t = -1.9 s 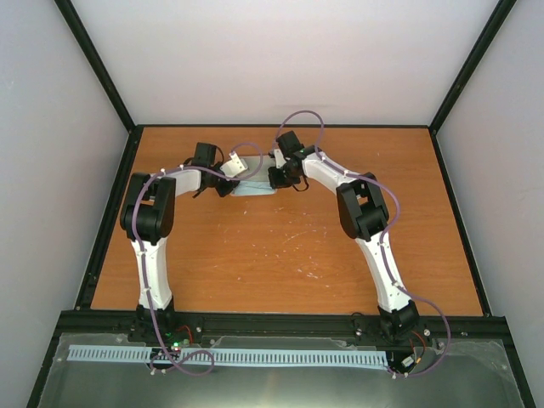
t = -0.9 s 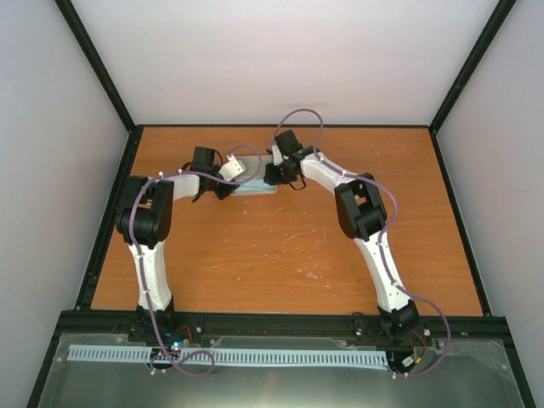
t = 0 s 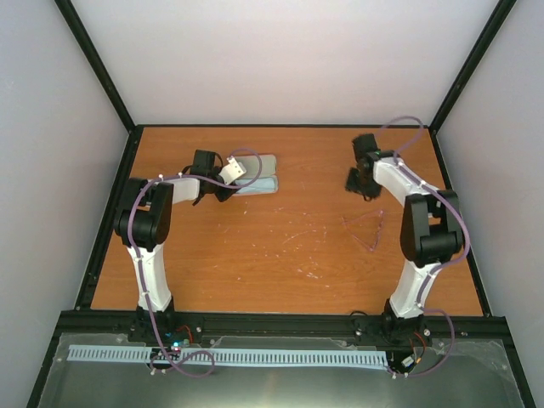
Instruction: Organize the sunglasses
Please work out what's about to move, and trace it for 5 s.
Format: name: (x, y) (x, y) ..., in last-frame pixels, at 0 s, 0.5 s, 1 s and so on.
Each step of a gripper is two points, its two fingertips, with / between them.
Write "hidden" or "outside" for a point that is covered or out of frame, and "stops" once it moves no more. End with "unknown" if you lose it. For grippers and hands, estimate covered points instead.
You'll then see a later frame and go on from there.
pink translucent sunglasses: (371, 229) (371, 229) (371, 229) (365, 224) (318, 184) (299, 174) (291, 175) (285, 171) (285, 164) (289, 155) (291, 153)
robot's left gripper: (231, 179)/(238, 188) (231, 174)/(239, 184) (231, 175)/(238, 185) (230, 175)/(238, 185) (220, 157)/(234, 170) (222, 126)/(232, 131) (260, 129)/(265, 133) (277, 144)/(280, 147) (283, 158)/(286, 162) (250, 156)/(254, 159) (272, 171)/(272, 172)
robot's right gripper: (351, 188)/(366, 192) (377, 217)/(392, 223) (376, 232)/(385, 235) (373, 229)/(375, 230) (317, 183)/(318, 184) (293, 176)/(294, 177) (284, 179)/(284, 180) (279, 172)/(280, 173) (277, 163)/(278, 164) (285, 161)/(286, 161) (287, 153)/(288, 154)

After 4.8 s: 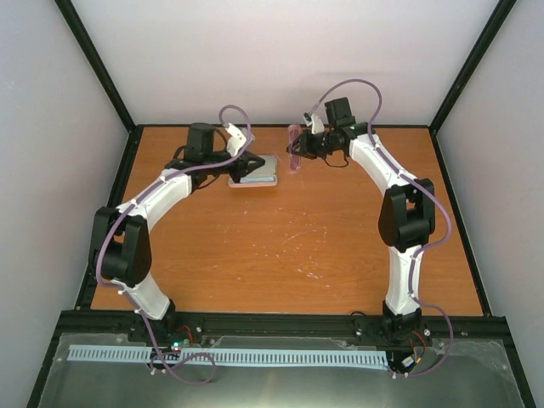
pink glasses case: (252, 171) (252, 171) (252, 171) (252, 171) (252, 171) (255, 173) (257, 176) (261, 179) (266, 183) (273, 184) (279, 185)
light blue cleaning cloth: (252, 179) (252, 179) (252, 179) (252, 179) (252, 179) (256, 182) (261, 185) (267, 189) (274, 190) (281, 188) (287, 188)
pink translucent sunglasses: (292, 150) (290, 157) (289, 164) (293, 163) (290, 168) (289, 169) (289, 169) (289, 171) (286, 176) (283, 179) (284, 181)
robot's left gripper: (264, 162)/(264, 163) (276, 162)/(277, 164) (266, 151)/(268, 154) (219, 121)/(219, 121) (223, 137)/(224, 137) (229, 148)/(230, 149) (233, 161)/(233, 161) (247, 174)/(247, 174) (254, 182)/(254, 182) (263, 188)/(263, 188) (264, 187)/(264, 187)
robot's right gripper: (288, 151)/(289, 151) (278, 163)/(279, 163) (283, 167)/(284, 167) (287, 164)/(289, 165) (283, 171)/(284, 171) (283, 173)/(284, 174) (283, 173)/(285, 174) (283, 174)/(284, 175) (282, 179)/(284, 180) (275, 184)/(276, 185) (282, 178)/(283, 179)

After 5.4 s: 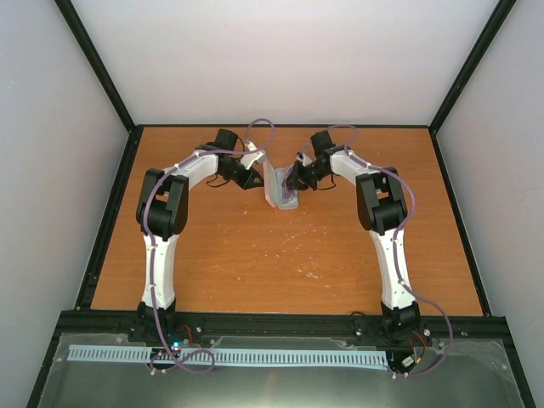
pink glasses case: (280, 185) (280, 185) (282, 185) (285, 184) (286, 184) (287, 184) (288, 185) (288, 186) stops
robot's left gripper: (264, 184)/(265, 185) (264, 184)/(265, 184) (265, 184)/(265, 184) (267, 184)/(267, 184) (268, 185)/(268, 185) (271, 183)/(271, 183) (273, 182)/(273, 182) (276, 181)/(276, 181) (286, 187)/(286, 187) (285, 189)/(285, 190) (243, 156)/(261, 166)
robot's right gripper: (283, 186)/(284, 186) (280, 186)/(283, 188) (280, 185)/(285, 189) (289, 184)/(295, 188) (295, 179)/(301, 182) (299, 183)/(300, 183) (313, 181)/(313, 181) (300, 191)/(300, 191) (299, 192)/(299, 192) (308, 193)/(314, 195) (346, 183)/(352, 186)

